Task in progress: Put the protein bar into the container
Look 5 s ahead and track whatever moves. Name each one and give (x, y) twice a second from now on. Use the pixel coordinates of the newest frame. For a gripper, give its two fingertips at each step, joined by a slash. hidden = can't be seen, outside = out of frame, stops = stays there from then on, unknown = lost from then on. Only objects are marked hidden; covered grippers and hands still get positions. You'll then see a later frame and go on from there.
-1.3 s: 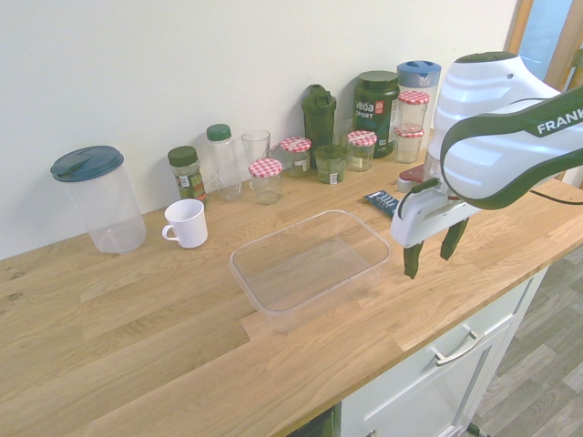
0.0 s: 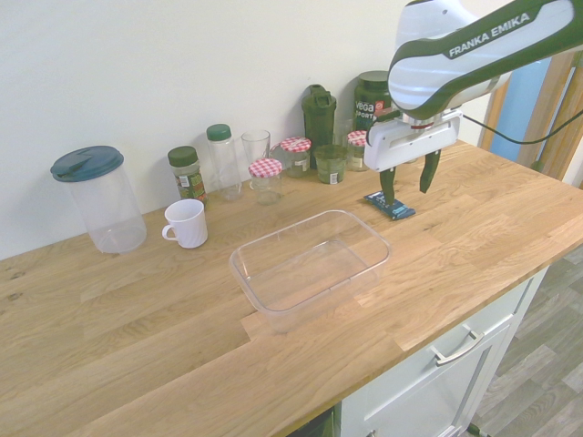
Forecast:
blue wrapped protein bar: (390, 206) (390, 206) (390, 206) (390, 206) (390, 206) (390, 206) (392, 205) (394, 204) (400, 195) (411, 182) (404, 188)
robot gripper: (390, 204)/(424, 192) (385, 207)/(417, 196) (381, 211)/(412, 200) (382, 217)/(412, 205) (381, 218)/(411, 205) (380, 214)/(408, 202) (384, 212)/(406, 202) (388, 210)/(405, 202) (395, 200)/(409, 194) (406, 189)/(420, 183) (400, 195)/(415, 187)

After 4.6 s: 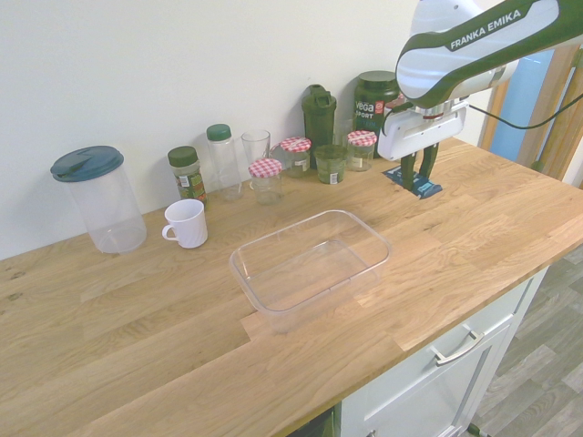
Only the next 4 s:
blue wrapped protein bar: (413, 182) (400, 189) (366, 199) (334, 219) (321, 239) (324, 244) (326, 249) (327, 253) (328, 255)
robot gripper: (408, 189)/(422, 183) (396, 196)/(411, 188) (362, 208)/(378, 198) (330, 228)/(346, 218) (317, 248)/(332, 237) (321, 253)/(336, 243) (322, 259)/(337, 248) (323, 262)/(338, 251) (323, 264)/(338, 253)

